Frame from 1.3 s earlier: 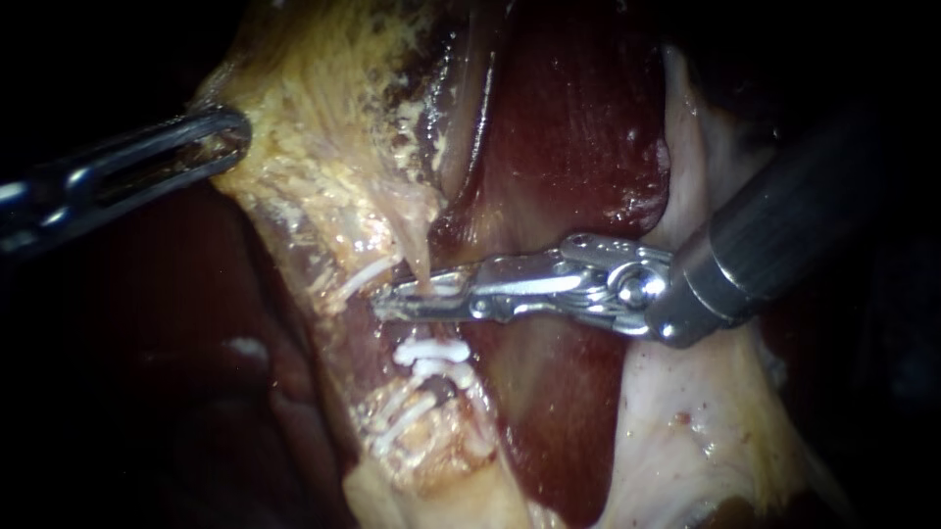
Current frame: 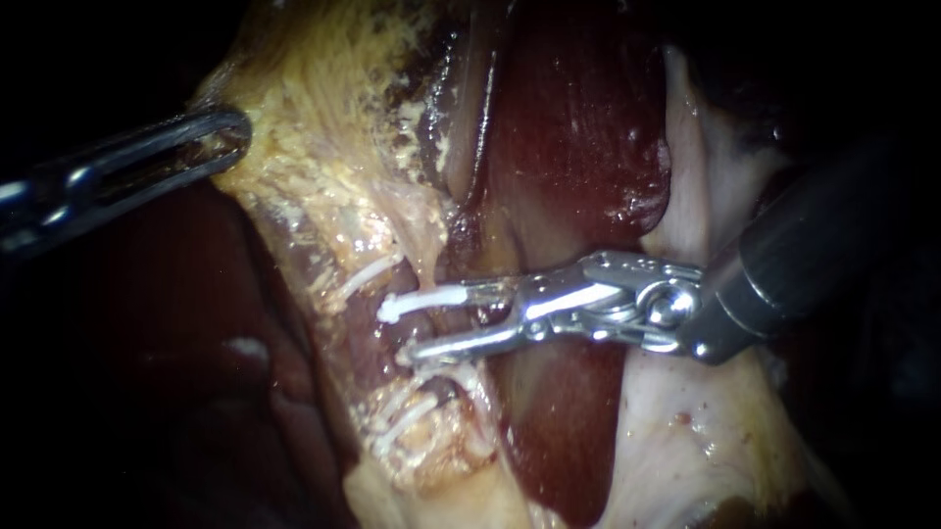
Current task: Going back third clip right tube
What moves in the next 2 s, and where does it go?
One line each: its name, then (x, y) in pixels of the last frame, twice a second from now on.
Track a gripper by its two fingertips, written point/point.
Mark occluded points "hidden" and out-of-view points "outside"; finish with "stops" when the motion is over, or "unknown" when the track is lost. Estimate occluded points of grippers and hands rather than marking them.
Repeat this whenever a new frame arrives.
white surgical clip: (423, 301) (423, 301) (431, 299) (448, 298) (460, 297)
yellowish gallbladder tissue: (353, 147) (353, 147) (367, 150) (396, 155) (415, 159)
left gripper: (249, 126)/(246, 145) (249, 127)/(246, 146) (269, 131)/(266, 150) (326, 137)/(323, 155) (370, 140)/(368, 157)
right gripper: (400, 297)/(401, 357) (507, 256)/(502, 337) (562, 235)/(567, 325) stops

